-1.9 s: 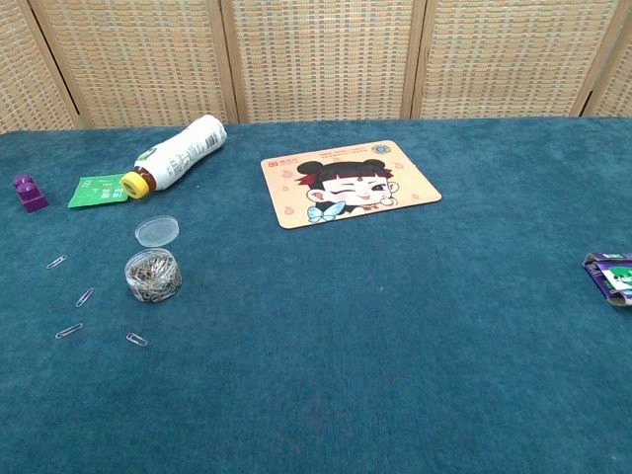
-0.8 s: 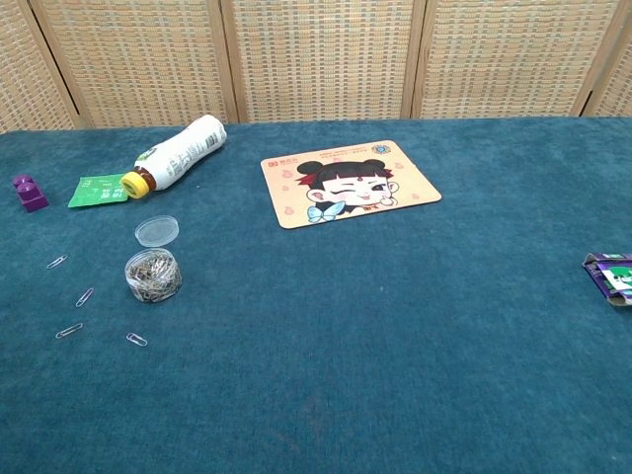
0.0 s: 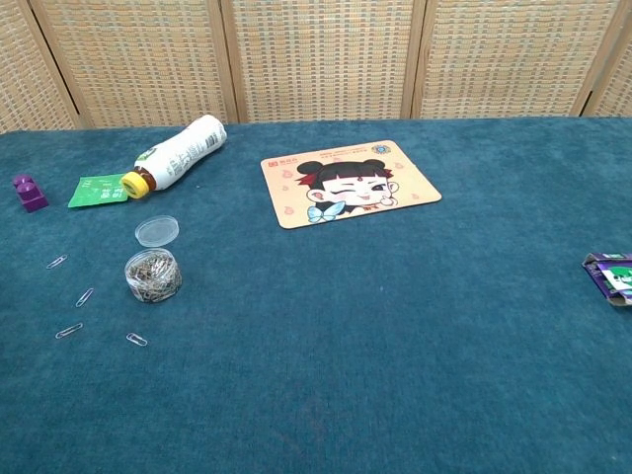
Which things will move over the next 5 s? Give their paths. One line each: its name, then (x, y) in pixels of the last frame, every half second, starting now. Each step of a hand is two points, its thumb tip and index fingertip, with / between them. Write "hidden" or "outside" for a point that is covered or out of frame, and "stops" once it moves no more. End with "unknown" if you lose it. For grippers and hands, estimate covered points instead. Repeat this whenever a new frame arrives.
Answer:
silver paper clip: hidden hidden hidden (26, 229) (94, 229) (134, 258) (147, 268) stops
robot hand: outside outside outside (22, 233)/(20, 228) (87, 233)/(90, 219) (117, 264)/(140, 214) (84, 261)/(114, 204) (34, 248)/(57, 216) (27, 240)/(52, 245) (21, 231)/(53, 249) (35, 236)/(66, 255)

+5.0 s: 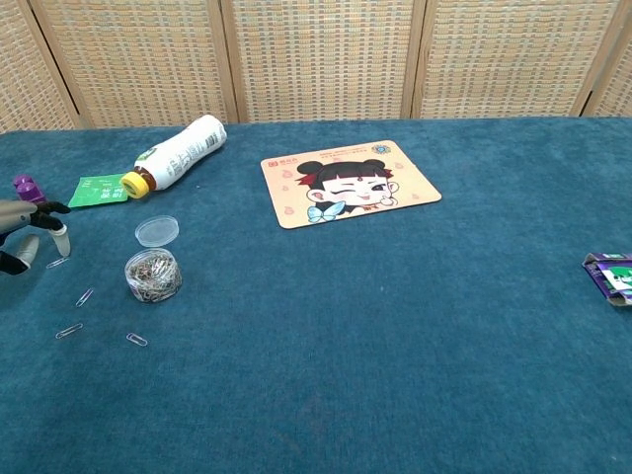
silver paper clip: (57, 263) (57, 263) (57, 263) (59, 263) (64, 267) (62, 268) (62, 268) (62, 268) (62, 267) (63, 267) (70, 259)
robot hand: (35, 236)/(66, 255) (36, 229)/(70, 249) (23, 232)/(57, 252) (27, 239)/(60, 259) (41, 241)/(71, 256) (46, 241)/(65, 237) (45, 263)/(52, 251) (50, 264)/(58, 256) (55, 272)/(62, 262) (59, 273)/(64, 265) (68, 262)/(70, 257)

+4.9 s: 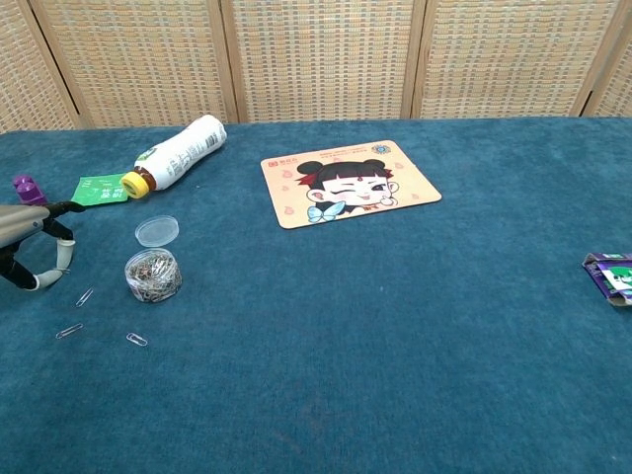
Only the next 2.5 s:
silver paper clip: (62, 270) (92, 230) (118, 236) (138, 262) (144, 269) (144, 269)
robot hand: (60, 273)/(62, 268) (90, 233)/(91, 228) (117, 240)/(118, 235) (126, 271)/(154, 218) outside outside

